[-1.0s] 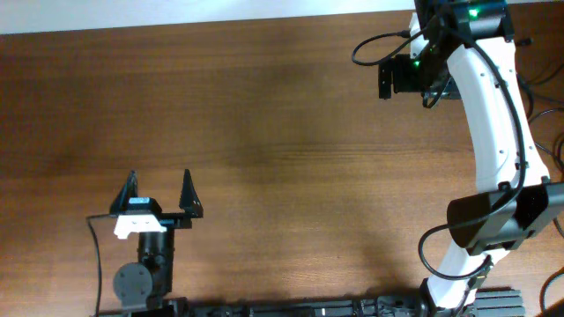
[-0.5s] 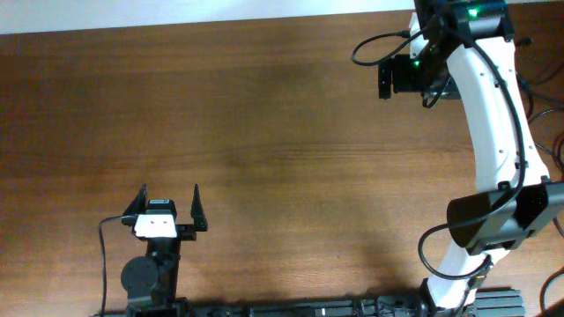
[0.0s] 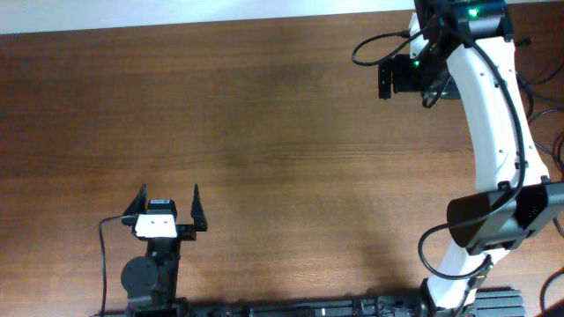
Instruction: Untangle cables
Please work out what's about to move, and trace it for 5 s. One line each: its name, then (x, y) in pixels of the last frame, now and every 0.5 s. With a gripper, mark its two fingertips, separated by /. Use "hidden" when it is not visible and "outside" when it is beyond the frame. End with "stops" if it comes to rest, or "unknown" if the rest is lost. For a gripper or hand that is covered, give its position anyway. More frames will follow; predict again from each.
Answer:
robot's right gripper: (382, 93)/(430, 94) (382, 93)/(430, 94) (382, 93)/(430, 94) (390, 39)/(442, 45) (374, 92)/(418, 92) (383, 149)/(424, 141) (389, 168)/(430, 166) (396, 173)/(442, 169) stops

